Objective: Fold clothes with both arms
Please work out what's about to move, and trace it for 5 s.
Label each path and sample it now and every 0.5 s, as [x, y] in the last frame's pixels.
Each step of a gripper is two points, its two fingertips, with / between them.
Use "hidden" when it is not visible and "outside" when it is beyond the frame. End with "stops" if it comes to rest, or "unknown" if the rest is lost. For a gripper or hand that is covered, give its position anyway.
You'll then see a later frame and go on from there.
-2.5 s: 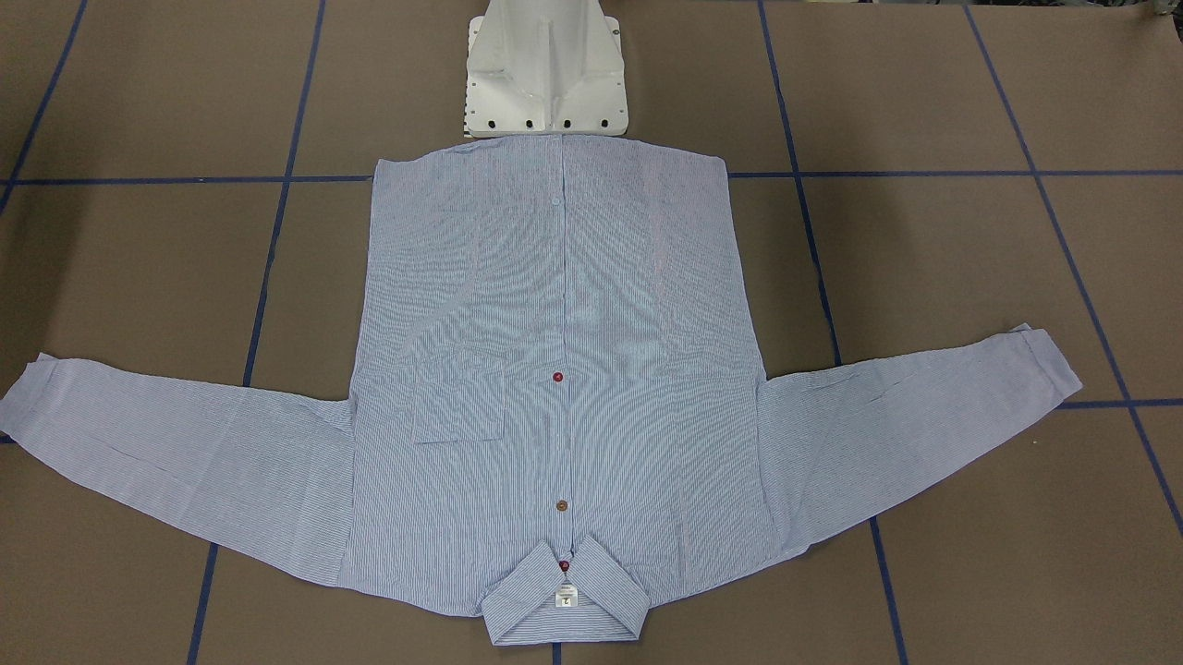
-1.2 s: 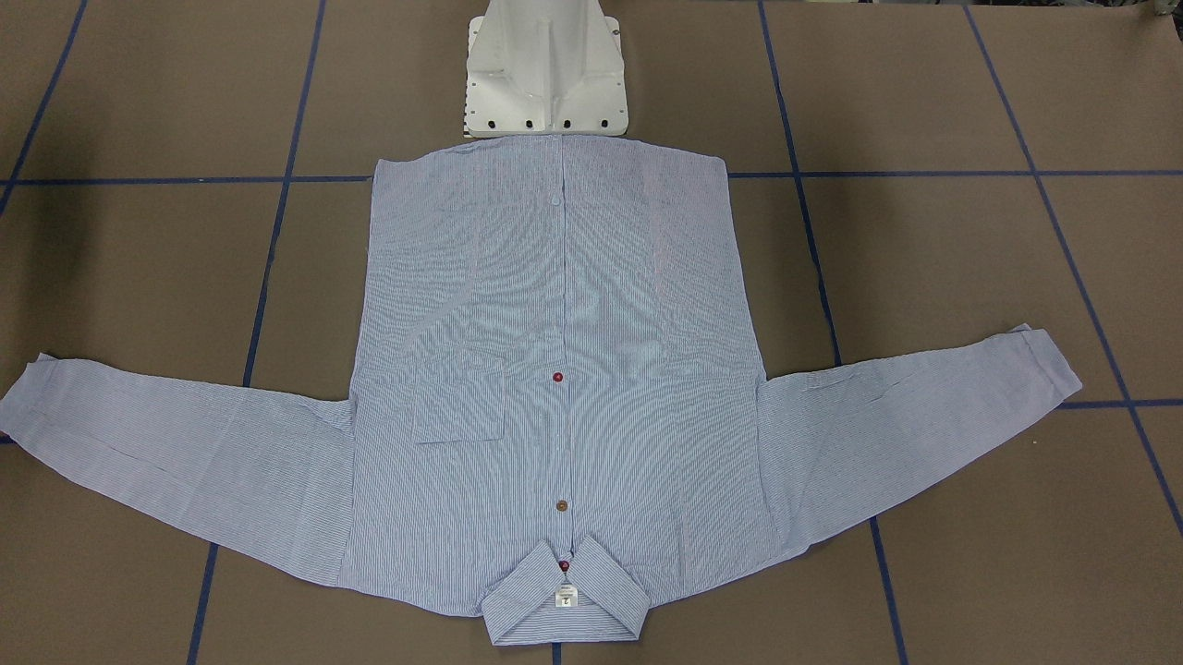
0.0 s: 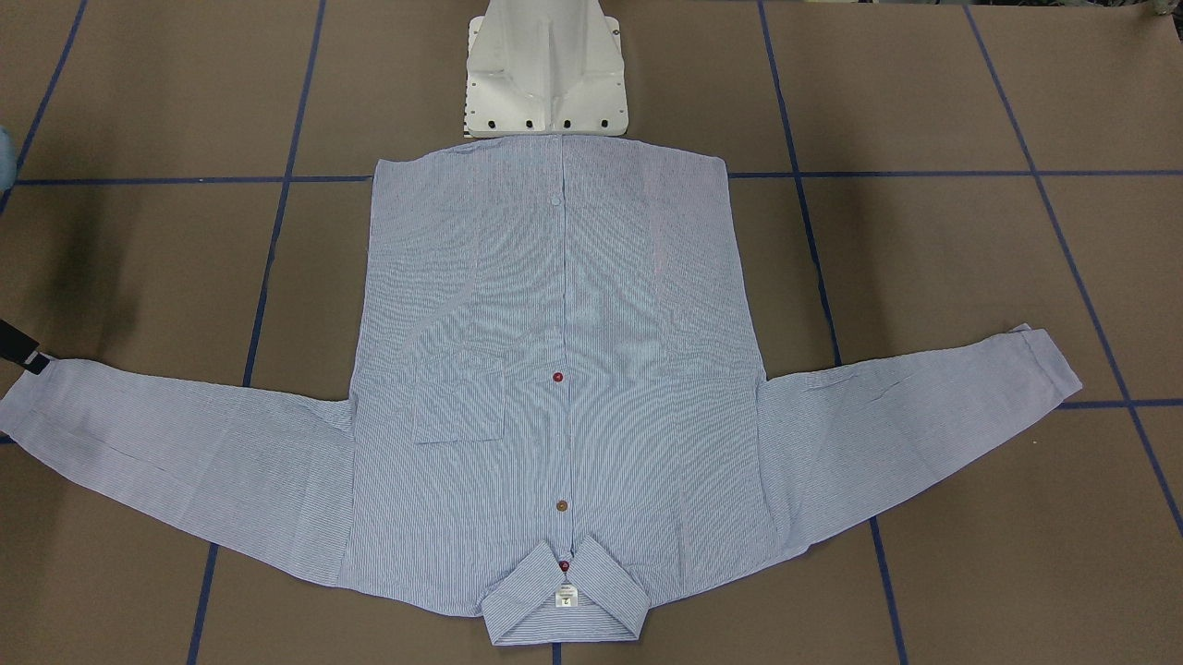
light blue striped shirt: [551, 401] [551, 401] [551, 401] [551, 401] [551, 401] [556, 400] [573, 399] [591, 397] [605, 395] stops
robot's right gripper: [42, 366]/outside [54, 373]/[2, 353] [61, 372]/[11, 351] [61, 371]/[18, 351] [50, 365]/[42, 361] [60, 362]/[59, 362] [152, 395]/[152, 395] [393, 412]/[393, 412] [585, 425]/[584, 425] [648, 404]/[647, 404] [667, 404]/[667, 404]

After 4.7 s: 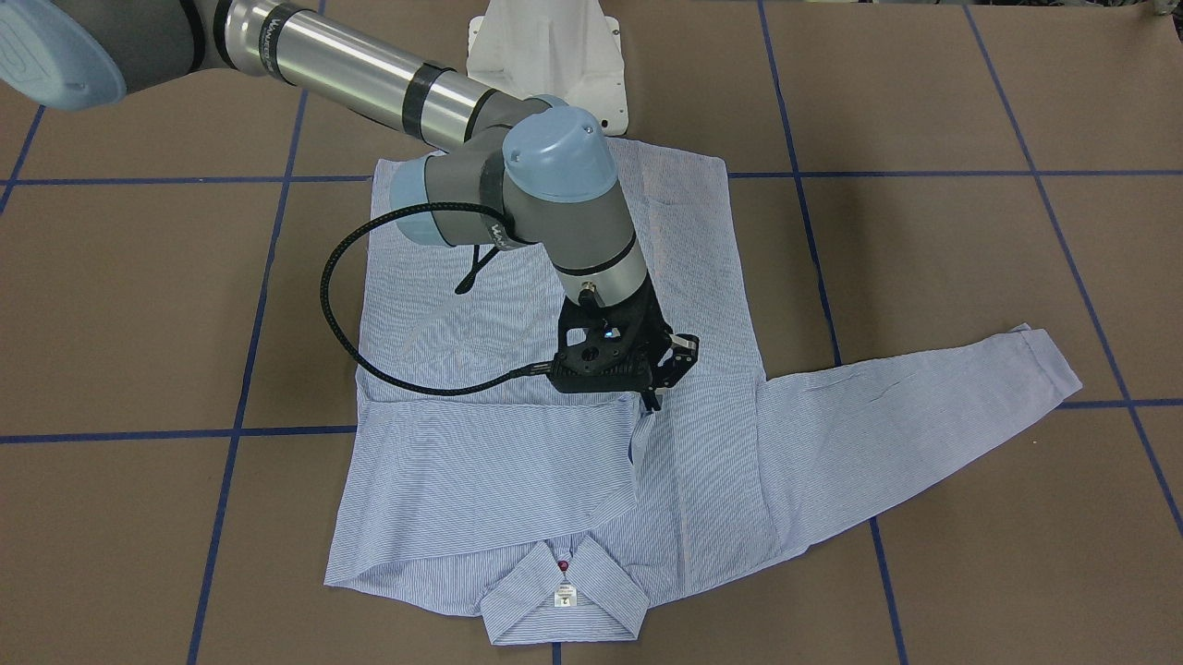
robot's left gripper: outside outside outside outside outside/[1179, 326] [1144, 344]/[1095, 348] [1088, 339]/[1047, 345] [1067, 338]/[1030, 344] [1058, 337]/[1027, 342] [1041, 342]/[1034, 344] [1019, 345]/[1019, 345]
robot's right gripper: [656, 405]/[655, 405] [681, 401]/[681, 401] [717, 392]/[683, 392] [749, 384]/[673, 377] [658, 397]/[586, 385] [555, 393]/[488, 382] [536, 395]/[470, 384] stops

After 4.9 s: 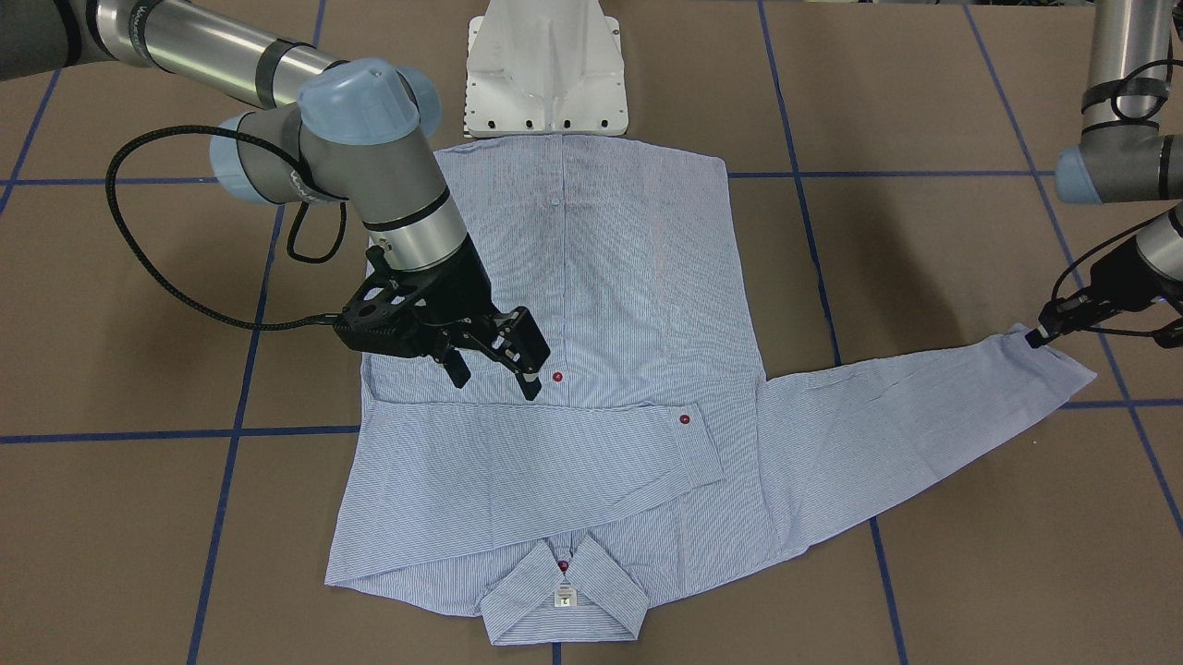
light blue striped shirt: [616, 393] [597, 392] [579, 390] [561, 388] stops
robot's left gripper: [1029, 344]/[1028, 344] [944, 376]/[943, 376] [711, 397]/[710, 397] [526, 371]/[525, 371] [473, 346]/[473, 346] [454, 335]/[454, 335] [458, 348]/[423, 339] [518, 300]/[452, 280] [594, 257]/[533, 234] [653, 249]/[595, 225] [683, 261]/[626, 241]
robot's right gripper: [532, 395]/[467, 384] [463, 388]/[399, 378] [334, 381]/[271, 371] [303, 378]/[241, 368] [303, 379]/[241, 369] [275, 374]/[215, 362] [264, 363]/[205, 351] [356, 320]/[302, 309] [420, 237]/[375, 221] [423, 182]/[382, 164] [425, 155]/[390, 134]

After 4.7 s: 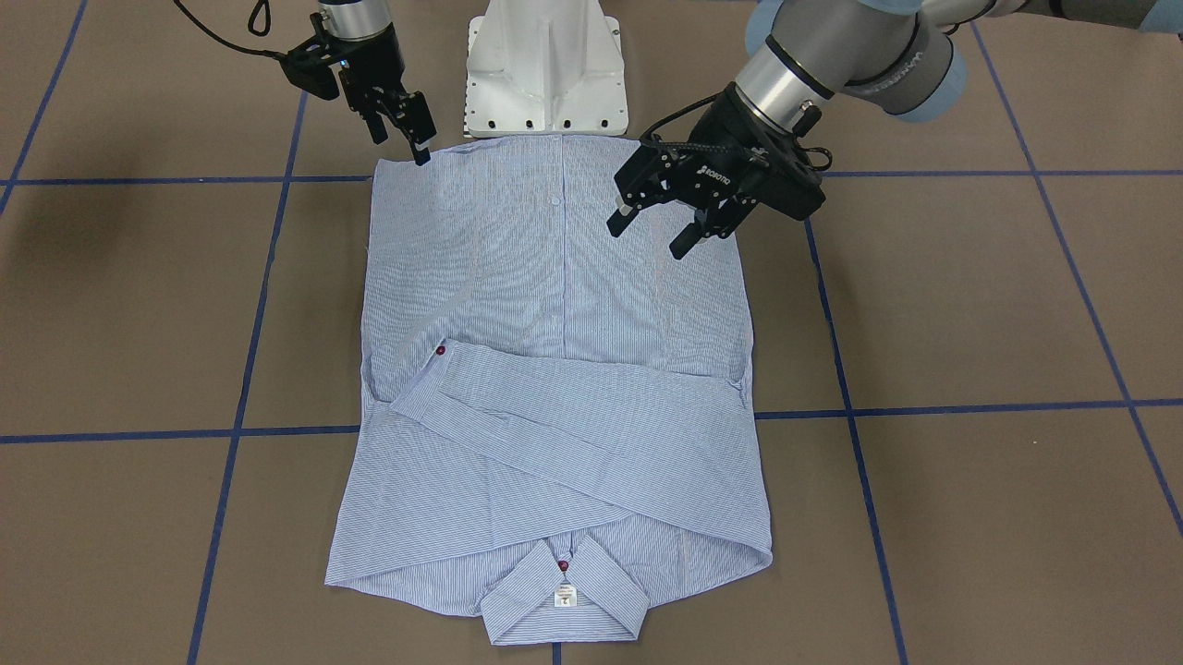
robot's left gripper: [669, 255]/[612, 232] [686, 263]/[630, 244] [686, 263]/[629, 244] [687, 265]/[630, 245] [688, 268]/[631, 249] [696, 260]/[642, 251] [711, 217]/[661, 212] [733, 186]/[687, 190] [728, 164]/[687, 174] [730, 160]/[694, 170] [723, 168]/[702, 174]
robot's right gripper: [423, 165]/[384, 145] [421, 161]/[388, 139] [410, 174]/[379, 151] [403, 177]/[375, 155] [398, 176]/[379, 162] [387, 166]/[386, 166] stops

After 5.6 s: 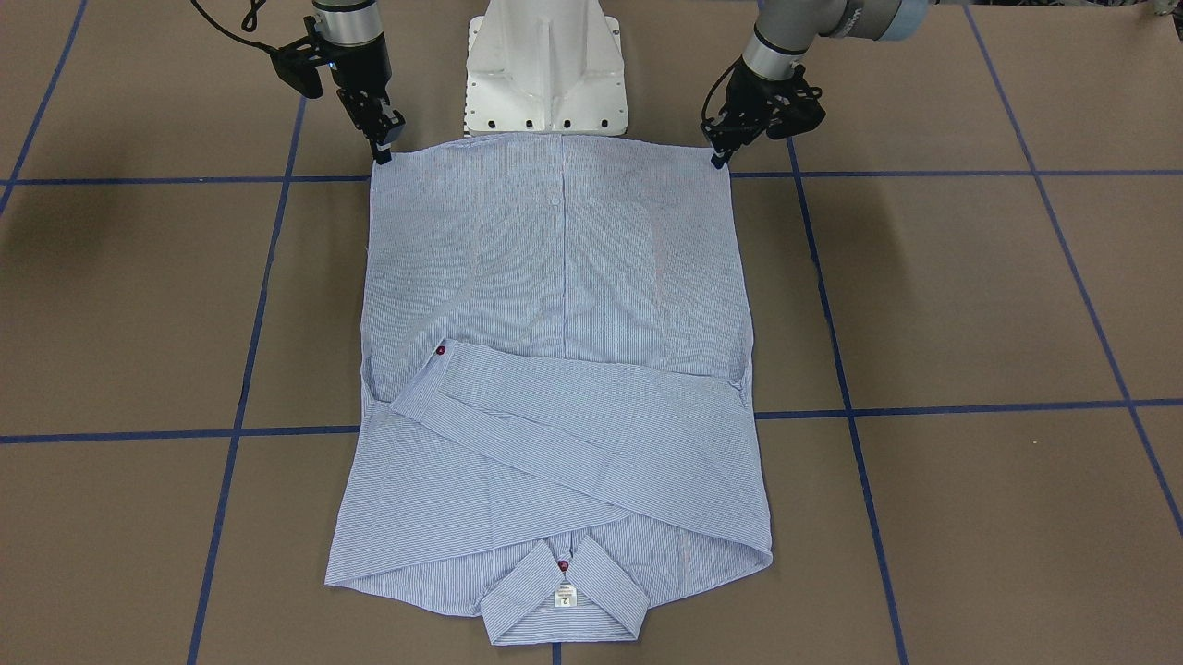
light blue striped shirt: [555, 384] [556, 376] [555, 379] [554, 413] [553, 452] [556, 467] stops
robot's left gripper: [715, 167]/[715, 167] [701, 142]/[701, 142] [720, 184]/[720, 185] [757, 232]/[757, 232] [758, 335]/[758, 336] [790, 441]/[790, 442] [795, 513]/[795, 514] [791, 537]/[786, 547] [807, 548]/[794, 571] [814, 547]/[801, 569] [823, 536]/[810, 556]
robot's right gripper: [384, 163]/[384, 163] [375, 172]/[374, 171] [369, 201]/[368, 200] [338, 250]/[338, 250] [323, 320]/[323, 319] [311, 382]/[311, 382] [316, 449]/[316, 449] [324, 505]/[324, 504] [311, 568]/[313, 542] [338, 530]/[340, 484] [364, 383]/[356, 353]

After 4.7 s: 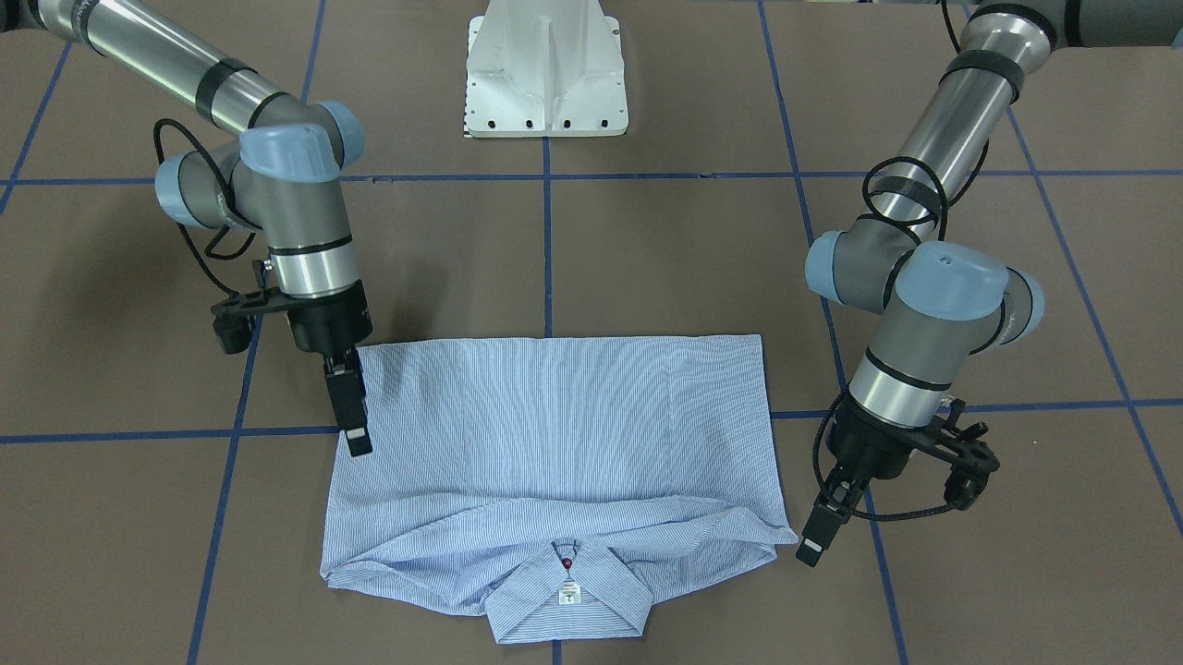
light blue striped shirt: [555, 475] [555, 475] [555, 475] [549, 460] [524, 393] [499, 327] [480, 267] [473, 246] stops
robot's left gripper: [819, 541]/[805, 561] [827, 534]/[814, 553] [834, 531]/[820, 549] [834, 531]/[820, 549] [827, 529]/[813, 546] [797, 503]/[782, 518] [777, 430]/[760, 442] [759, 331]/[738, 342] [721, 297]/[695, 307] [697, 278]/[672, 285] [681, 276]/[670, 279]
robot's right gripper: [362, 454]/[358, 418] [371, 368]/[360, 339] [371, 382]/[360, 353] [364, 381]/[361, 375] [361, 323]/[361, 323] [408, 164]/[408, 163] [412, 51]/[411, 51] [407, 91]/[386, 78] [359, 193]/[340, 175] [369, 244]/[348, 224] [381, 248]/[360, 227]

